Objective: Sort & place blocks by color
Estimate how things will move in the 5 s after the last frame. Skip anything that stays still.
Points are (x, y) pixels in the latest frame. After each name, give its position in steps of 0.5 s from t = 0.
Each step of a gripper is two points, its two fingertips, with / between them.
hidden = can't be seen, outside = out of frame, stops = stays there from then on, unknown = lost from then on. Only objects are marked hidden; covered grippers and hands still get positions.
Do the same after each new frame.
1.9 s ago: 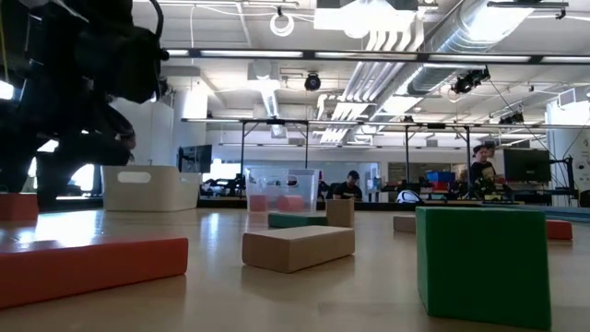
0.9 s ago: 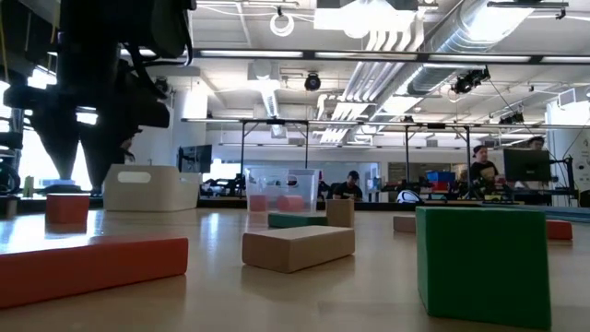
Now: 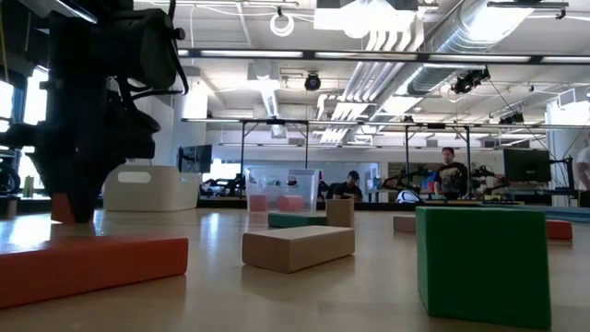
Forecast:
red cylinder block: (70, 208) (152, 183) (231, 152) (257, 130) (265, 148) (272, 176) (279, 203) stops
red cylinder block: (290, 203) (290, 203) (290, 203) (290, 203) (295, 203) (301, 203) (307, 204) stops
flat natural wood block: (419, 224) (419, 224) (419, 224) (419, 224) (419, 224) (419, 224) (419, 224) (419, 224) (419, 224) (400, 207) (367, 169)
robot's left gripper: (71, 218)/(83, 222) (148, 200)/(159, 197) (247, 159)/(255, 150) (263, 136)/(269, 130) (260, 147)/(266, 143) (276, 168)/(283, 164) (270, 172)/(283, 165) (278, 130)/(288, 118) (272, 95)/(281, 81) (267, 101)/(277, 88) (266, 101)/(277, 87)
robot's right gripper: outside outside (556, 96)/(573, 92) (462, 113)/(480, 111) (405, 139)/(416, 139) (369, 130)/(372, 139) (389, 141)/(377, 151) (450, 198)/(425, 198) (447, 224)/(423, 220) (437, 230)/(428, 228) (377, 172)/(373, 173)

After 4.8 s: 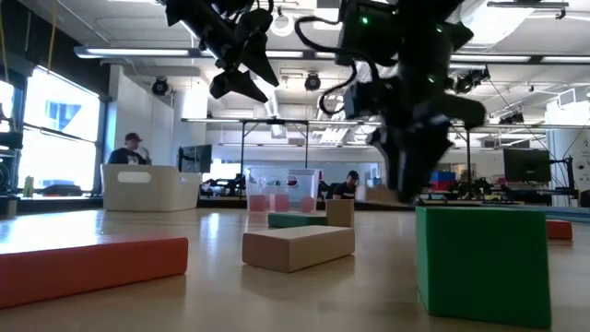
flat natural wood block: (387, 196) (337, 130) (318, 106) (308, 96) (303, 94) (301, 98) (249, 113) (179, 128) (157, 140) hidden hidden
robot's left gripper: (267, 101)/(276, 88) (266, 100)/(279, 84) (283, 91)/(297, 72) (291, 108)/(305, 90) (299, 101)/(305, 92) (302, 96)/(304, 94) (251, 114)/(253, 112) (178, 120)/(180, 120) (150, 142)/(152, 143) (143, 143)/(149, 147) (158, 135)/(165, 138)
robot's right gripper: (403, 204)/(398, 204) (340, 128)/(339, 129) (324, 112)/(325, 111) (314, 105)/(314, 104) (308, 101)/(309, 100) (307, 101)/(310, 99) (307, 101)/(315, 101) (302, 98)/(312, 103) (311, 99)/(323, 110) (326, 97)/(345, 114) (300, 113)/(325, 134)

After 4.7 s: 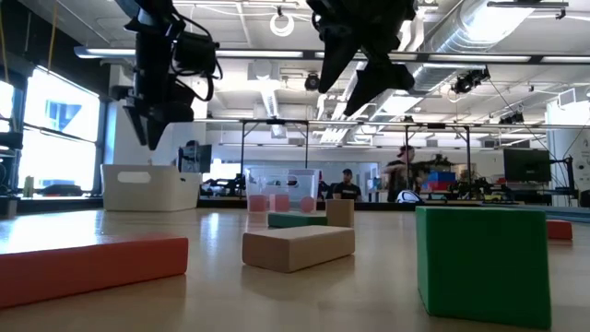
flat green block: (298, 220) (298, 220) (298, 220) (298, 220) (301, 221) (324, 220) (337, 220) (348, 183) (358, 136) (401, 116) (514, 93)
natural wood cube: (340, 213) (340, 213) (340, 213) (340, 213) (340, 213) (346, 213) hidden hidden (352, 212) stops
robot's left gripper: (144, 143)/(151, 147) (168, 126)/(174, 129) (185, 114)/(191, 113) (186, 114)/(192, 113) (186, 114)/(192, 113) (186, 114)/(192, 113) (186, 114)/(192, 113) (186, 114)/(192, 113) (186, 114)/(192, 113) (191, 107)/(198, 103) (209, 79)/(220, 68)
robot's right gripper: (324, 95)/(345, 114) (299, 135)/(325, 153) (295, 183)/(323, 197) (280, 206)/(310, 220) (310, 235)/(331, 238) (332, 240)/(347, 240) (353, 241)/(360, 241) (350, 204)/(355, 203) (359, 142)/(364, 141) (405, 121)/(408, 119) (518, 104)/(520, 102)

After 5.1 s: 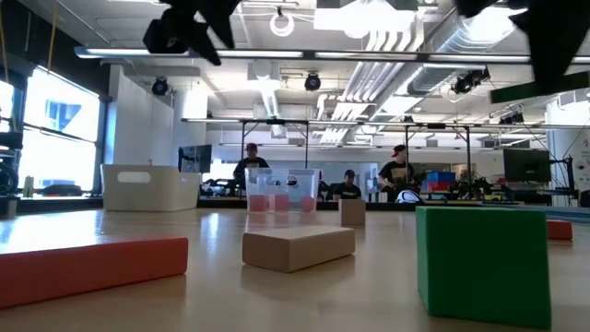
robot's left gripper: (221, 67)/(232, 54) (258, 11)/outside (272, 13)/outside (314, 42)/outside (301, 58)/(326, 15) (213, 50)/(231, 17) (168, 54)/(180, 30) (144, 68)/(154, 54) (112, 76)/(127, 70) (116, 76)/(133, 69) (117, 76)/(134, 70)
robot's right gripper: (543, 96)/(545, 95) outside outside outside outside outside outside/(581, 46) outside/(417, 22) outside/(336, 4) (374, 81)/(316, 94) (343, 161)/(284, 163)

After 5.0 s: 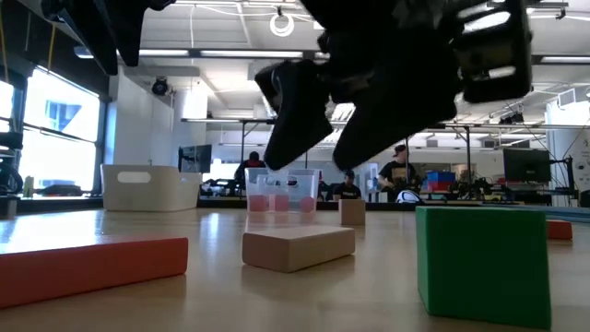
flat natural wood block: (299, 247) (299, 247) (284, 198) (270, 148) (266, 97) (259, 63) (257, 50) (259, 54) (240, 81) (209, 107) (180, 132)
robot's left gripper: (117, 76)/(134, 70) (120, 76)/(137, 70) (117, 78)/(133, 72) (150, 90)/(162, 81) (204, 78)/(216, 55) (232, 67)/(246, 40) (243, 69)/(255, 44) (257, 59)/(259, 51) (251, 70)/(252, 66) (201, 113)/(203, 112) (176, 131)/(178, 131)
robot's right gripper: (343, 161)/(284, 163) (348, 254)/(295, 245) (312, 241)/(296, 238) (273, 157)/(270, 159) (274, 102)/(276, 104) (264, 64)/(268, 67) (256, 50)/(262, 53) (260, 59)/(266, 61) (261, 64)/(272, 68) (287, 102)/(296, 102) (331, 145)/(339, 148)

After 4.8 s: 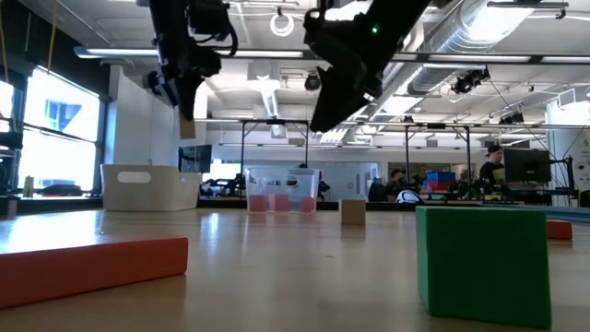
flat natural wood block: (187, 121) (172, 144) hidden hidden hidden hidden hidden hidden hidden hidden hidden
flat red block: (544, 230) (544, 230) (544, 230) (544, 230) (544, 230) (544, 230) (544, 230) (544, 230) (541, 229) (509, 211) (425, 160)
robot's left gripper: (186, 119)/(188, 119) (171, 142)/(174, 142) (162, 151)/(168, 152) (160, 151)/(169, 152) (160, 151)/(170, 152) (164, 151)/(174, 152) (166, 151)/(177, 153) (179, 145)/(189, 144) (186, 139)/(196, 138) (186, 139)/(197, 138) (198, 136)/(210, 129)
robot's right gripper: (312, 130)/(320, 131) (370, 159)/(377, 162) (453, 164)/(453, 164) (509, 158)/(501, 160) (515, 158)/(504, 154) (529, 162)/(518, 157) (510, 163)/(504, 169) (511, 198)/(504, 204) (532, 239)/(519, 239) (525, 243)/(522, 242) (413, 171)/(415, 175)

